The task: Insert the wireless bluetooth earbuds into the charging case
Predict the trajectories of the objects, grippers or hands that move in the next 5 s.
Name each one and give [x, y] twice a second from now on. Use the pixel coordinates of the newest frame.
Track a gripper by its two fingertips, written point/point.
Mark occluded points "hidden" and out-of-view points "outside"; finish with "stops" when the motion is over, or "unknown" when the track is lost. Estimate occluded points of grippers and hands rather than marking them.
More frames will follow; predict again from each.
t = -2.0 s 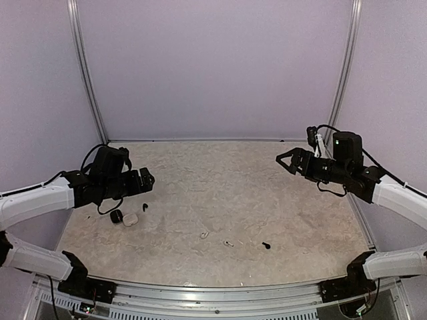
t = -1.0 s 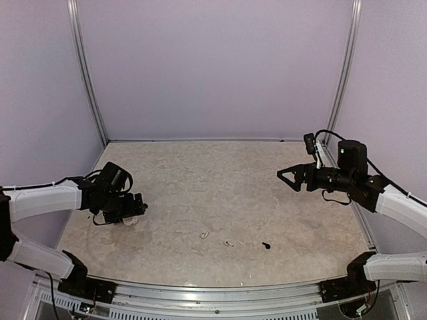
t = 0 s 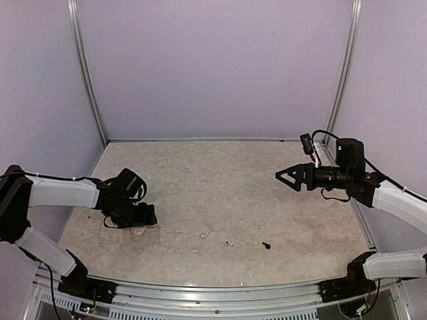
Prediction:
white charging case: [138, 229] [143, 231] [145, 232] hidden [219, 217] [220, 217] [221, 216] [222, 216] [222, 215] [222, 211] [224, 202]
robot's left gripper: [135, 224]/[156, 222] [137, 233]/[157, 231] [139, 231]/[155, 230] [171, 227]/[186, 229] [210, 213]/[225, 215] [209, 210]/[232, 218] [206, 197]/[223, 212] [213, 208]/[226, 224] [215, 209]/[226, 223] [216, 210]/[224, 220] [219, 199]/[228, 208]
robot's right gripper: [277, 175]/[289, 173] [277, 174]/[289, 172] [277, 175]/[289, 172] [277, 175]/[289, 172] [281, 174]/[294, 170] [280, 176]/[293, 172] [283, 172]/[295, 168] [287, 172]/[299, 165] [288, 170]/[302, 165] [287, 172]/[303, 165] [276, 185]/[290, 169]

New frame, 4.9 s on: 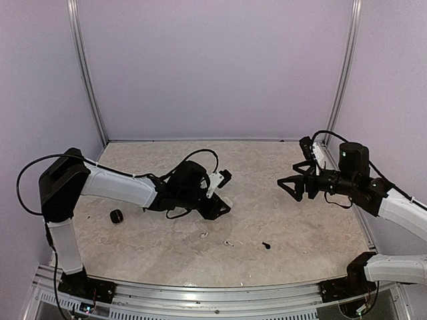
white charging case: [225, 203] [220, 197] [227, 201] hidden hidden hidden hidden [249, 180] [249, 183] [248, 185] [247, 189]
robot's left gripper: [219, 201]/[228, 210] [214, 197]/[223, 201] [221, 202]/[229, 204] [226, 204]/[234, 206] [227, 208]/[235, 210] [224, 205]/[237, 207] [197, 160]/[206, 178] [230, 177]/[235, 201] [237, 177]/[241, 195] [240, 181]/[243, 195] [241, 186]/[242, 194]
robot's right gripper: [278, 182]/[293, 168] [265, 198]/[274, 174] [242, 217]/[245, 191] [236, 218]/[237, 198] [234, 215]/[235, 202] [235, 212]/[236, 203] [244, 193]/[246, 185] [247, 191]/[248, 182] [248, 194]/[248, 185] [247, 196]/[247, 188] [248, 204]/[247, 188]

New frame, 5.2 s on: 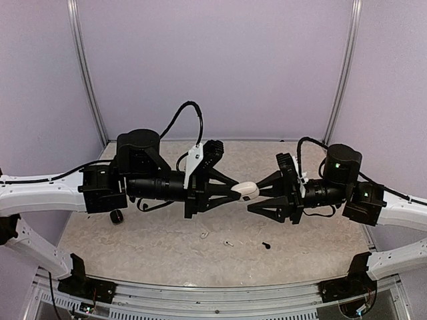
white charging case: [246, 191] [247, 190] [249, 195] [249, 193] [249, 191] [255, 191] [261, 192] [272, 189] [276, 188] stops
robot's left gripper: [238, 187]/[239, 195] [241, 186]/[241, 194] [242, 190]/[243, 198] [241, 184]/[243, 198] [240, 180]/[242, 193] [236, 167]/[240, 180] [208, 164]/[215, 174] [215, 225]/[221, 235] [220, 240]/[224, 248] stops
robot's right gripper: [249, 208]/[247, 192] [249, 210]/[247, 195] [248, 207]/[247, 197] [248, 206]/[247, 197] [247, 203]/[247, 194] [248, 207]/[248, 198] [260, 205]/[260, 197] [272, 200]/[272, 193] stops

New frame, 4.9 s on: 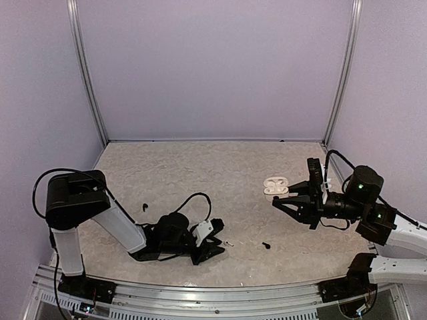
white charging case: [276, 189] [275, 189] [275, 190] [274, 190] [270, 193] [262, 200] [250, 211] [241, 220] [237, 231] [235, 237] [233, 237]
white earbud: [228, 243] [230, 243] [230, 240] [230, 238] [225, 232] [220, 225] [216, 222] hidden hidden hidden hidden
robot's left gripper: [220, 243]/[223, 250] [223, 238]/[225, 245] [227, 238]/[228, 245] [228, 239]/[229, 242] [222, 230]/[223, 234] [217, 223]/[218, 227] [211, 215]/[212, 221] [211, 227]/[211, 233] [215, 231]/[215, 237] [218, 238]/[217, 243] [219, 240]/[218, 245]
robot's right gripper: [274, 201]/[275, 194] [273, 202]/[274, 195] [273, 202]/[274, 195] [273, 203]/[274, 195] [268, 205]/[268, 198] [261, 210]/[262, 202] [249, 225]/[250, 218] [241, 235]/[240, 227] [237, 243]/[235, 236] [235, 247]/[233, 240] [234, 251]/[232, 244]

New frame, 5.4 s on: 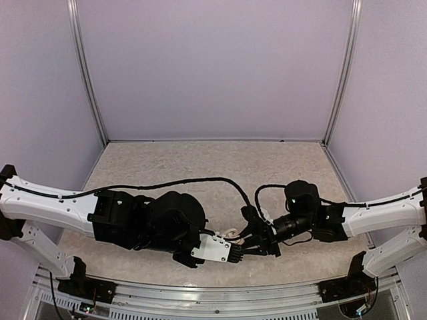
white charging case: [232, 237] [232, 240] [232, 243] [231, 242] [230, 242] [229, 242] [228, 243] [228, 245] [227, 247] [227, 246] [226, 243]
white earbud: [218, 235] [220, 240] [221, 245] [221, 247] [221, 249] [220, 249] hidden hidden hidden hidden hidden
robot's left gripper: [219, 243]/[218, 248] [220, 245]/[219, 250] [221, 248]/[219, 255] [221, 248]/[219, 255] [219, 246]/[217, 251] [215, 245]/[213, 250] [218, 248]/[215, 253] [217, 251]/[214, 256] [218, 254]/[215, 258] [219, 250]/[215, 256] [221, 246]/[214, 255]
robot's right gripper: [234, 252]/[232, 245] [234, 254]/[233, 247] [235, 257]/[232, 250] [233, 256]/[231, 249] [232, 255]/[230, 248] [232, 256]/[230, 249] [230, 256]/[228, 250] [231, 258]/[229, 252] [230, 261]/[228, 255] [229, 259]/[227, 254] [228, 258]/[226, 252]

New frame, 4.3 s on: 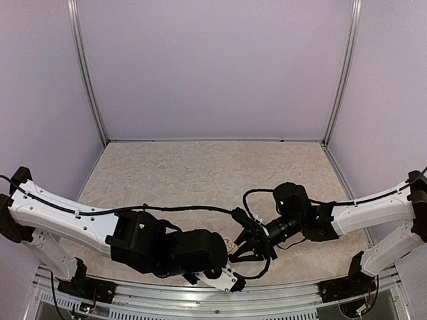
white charging case: [227, 247] [226, 244] [226, 242] [239, 226] [253, 207] [262, 196] [267, 193] [268, 196] stops
robot's left gripper: [218, 253]/[215, 258] [220, 247]/[215, 255] [223, 241]/[213, 255] [221, 223]/[216, 245] [203, 234]/[213, 251] [182, 242]/[194, 247] [204, 264]/[215, 264] [211, 281]/[221, 282] [214, 280]/[220, 281] [214, 254]/[218, 256] [216, 260]/[218, 266]
robot's right gripper: [230, 260]/[228, 255] [229, 259]/[226, 253] [227, 256]/[225, 250] [233, 247]/[231, 241] [254, 214]/[255, 209] [263, 204]/[264, 199] [265, 203]/[267, 199] [266, 207]/[268, 203] stops

